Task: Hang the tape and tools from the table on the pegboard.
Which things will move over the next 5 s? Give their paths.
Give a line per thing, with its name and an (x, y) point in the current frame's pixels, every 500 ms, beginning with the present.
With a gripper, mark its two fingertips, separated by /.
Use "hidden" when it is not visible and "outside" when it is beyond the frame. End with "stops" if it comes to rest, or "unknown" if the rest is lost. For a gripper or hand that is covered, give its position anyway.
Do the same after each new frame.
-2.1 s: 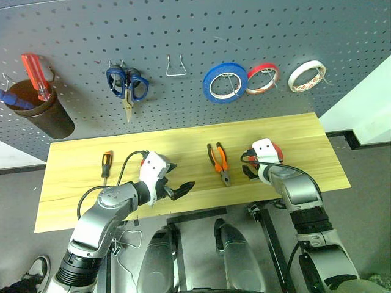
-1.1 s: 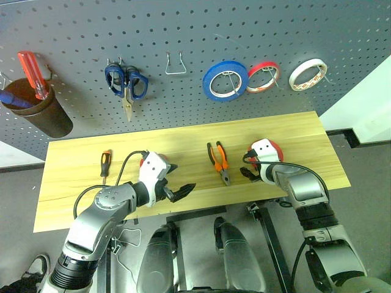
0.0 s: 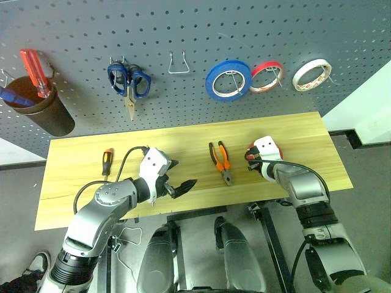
wide red tape roll: (266, 155) (286, 140) (300, 114) (305, 73) (291, 81) (272, 84) (264, 79) (260, 78) (263, 83) stops
left gripper: (179, 161)/(197, 179) (178, 144)/(197, 162) (176, 131)/(196, 150) (173, 125)/(194, 145) (174, 126)/(195, 145) (174, 128)/(195, 147) (173, 127)/(195, 146) (172, 127)/(194, 146) (172, 128)/(194, 147) (169, 140)/(189, 158) (161, 158)/(182, 172)
right gripper: (249, 161)/(257, 157) (266, 149)/(276, 145) (276, 126)/(288, 122) (277, 89)/(291, 84) (266, 95)/(279, 91) (250, 95)/(262, 92) (243, 89)/(254, 86) (235, 90)/(251, 86) (232, 98)/(258, 92) (220, 132)/(241, 122) (203, 139)/(226, 132)

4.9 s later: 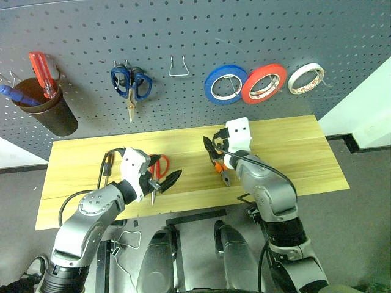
wide red tape roll: (264, 84) (266, 77) (266, 75) (266, 75) (268, 73) (270, 69) (271, 67) (271, 67) (271, 67) (272, 67) (274, 69)
orange and black pliers: (221, 165) (220, 161) (219, 161) (219, 161) (219, 160) (219, 159) (219, 158) (219, 158) (219, 158) (217, 157) (216, 146)
black and orange screwdriver: (107, 174) (104, 172) (102, 172) (101, 172) stops
left gripper: (161, 156)/(182, 170) (160, 168)/(181, 183) (165, 168)/(186, 182) (165, 169)/(186, 183) (166, 168)/(188, 182) (167, 168)/(189, 183) (166, 170)/(188, 185) (166, 171)/(188, 186) (166, 171)/(188, 186) (166, 170)/(188, 185) (165, 163)/(186, 178)
right gripper: (203, 136)/(226, 129) (200, 151)/(225, 143) (207, 150)/(231, 145) (202, 160)/(229, 154) (205, 166)/(231, 160) (207, 165)/(232, 160) (207, 165)/(232, 159) (208, 164)/(231, 159) (209, 163)/(230, 158) (212, 163)/(224, 159) (210, 155)/(223, 150)

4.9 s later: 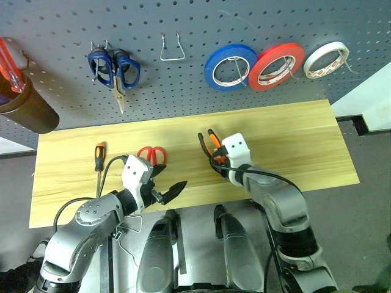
wide red tape roll: (276, 67) (268, 78) (259, 89) stops
orange and black pliers: (216, 153) (214, 120) (212, 86) (193, 54) (170, 44) (148, 33) (151, 31) (167, 27) (171, 32) (171, 42) (176, 58)
red-handled scissors: (151, 168) (151, 173) (152, 178) stops
black and orange screwdriver: (100, 168) (102, 173) (104, 177) stops
left gripper: (167, 165)/(188, 181) (159, 154)/(180, 168) (151, 143)/(173, 156) (152, 139)/(175, 152) (152, 136)/(178, 148) (153, 132)/(180, 144) (153, 133)/(181, 145) (155, 133)/(182, 145) stops
right gripper: (211, 161)/(223, 156) (206, 133)/(225, 125) (201, 105)/(226, 94) (183, 76)/(208, 61) (160, 61)/(184, 49) (137, 46)/(160, 37) (140, 43)/(163, 35) (155, 38)/(177, 32) (159, 45)/(181, 37) (160, 56)/(181, 49) (154, 60)/(187, 49)

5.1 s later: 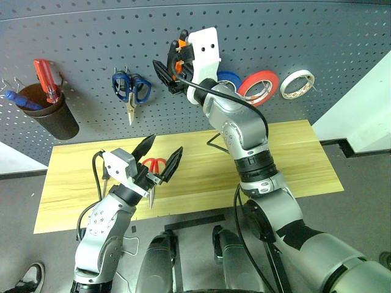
orange and black pliers: (177, 61) (183, 62) stops
left gripper: (156, 134)/(183, 146) (158, 134)/(185, 147) (162, 131)/(188, 145) (165, 130)/(191, 146) (141, 154)/(172, 163) (126, 174)/(162, 178) (123, 183)/(158, 185) (128, 185)/(161, 187) (130, 183)/(162, 186) (135, 184)/(161, 186) (147, 186)/(157, 187)
right gripper: (153, 60)/(188, 49) (170, 64)/(202, 52) (184, 79)/(213, 67) (198, 95)/(225, 81) (203, 140)/(224, 121) (204, 162)/(223, 142) (203, 164)/(222, 144) (203, 165)/(223, 145) (202, 166)/(222, 146) (203, 166)/(223, 146) (205, 165)/(226, 146)

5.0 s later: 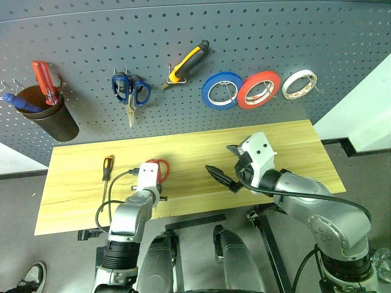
red-handled scissors: (155, 178) (156, 180) (169, 167) (170, 147) (158, 125) (134, 106) (125, 107) (127, 104) (130, 100) (135, 100) (134, 100)
left gripper: (147, 186)/(157, 187) (149, 187)/(159, 189) (160, 175)/(170, 178) (160, 153)/(171, 157) (148, 132)/(161, 137) (126, 115)/(141, 117) (117, 117)/(130, 118) (120, 113)/(133, 114) (124, 109)/(136, 110) (116, 117)/(141, 120) (115, 142)/(141, 145)
right gripper: (205, 165)/(226, 146) (205, 162)/(227, 143) (207, 159)/(229, 140) (214, 156)/(235, 137) (218, 155)/(238, 136) (222, 156)/(242, 137) (221, 157)/(241, 139) (221, 158)/(241, 139) (221, 159)/(241, 140) (221, 159)/(241, 140) (219, 165)/(238, 145)

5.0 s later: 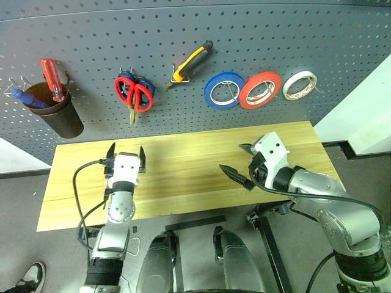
wide red tape roll: (260, 90) (260, 85) (268, 74) (269, 70) (268, 69) (265, 68) (269, 68) (273, 70) (276, 78) (279, 87) (274, 89)
orange and black pliers: (189, 65) (187, 59) (188, 44) (185, 38) (183, 38) (178, 38) (182, 38) (188, 38) (196, 46) (206, 55) (202, 58)
red-handled scissors: (134, 100) (130, 96) (125, 85) (119, 83) (115, 83) (112, 84) (114, 83) (120, 82) (134, 86) (144, 88) (142, 91)
black and orange screwdriver: (109, 175) (106, 174) (103, 168) (100, 169) (99, 169) (98, 171) (113, 175) (137, 157) (108, 89) (76, 37) (44, 29)
left gripper: (115, 142)/(141, 145) (75, 146)/(108, 145) (66, 168)/(101, 166) (66, 164)/(100, 159) (72, 169)/(106, 167) (92, 167)/(103, 166) (108, 173)/(119, 172) (131, 153)/(143, 155) (101, 84)/(117, 90) (67, 32)/(86, 36) (33, 21)/(53, 26)
right gripper: (219, 165)/(238, 145) (200, 170)/(218, 150) (196, 183)/(212, 161) (203, 186)/(219, 165) (205, 187)/(221, 167) (206, 187)/(222, 166) (207, 184)/(224, 164) (208, 168)/(227, 150) (203, 167)/(217, 138) (197, 136)/(214, 104) (199, 136)/(216, 104)

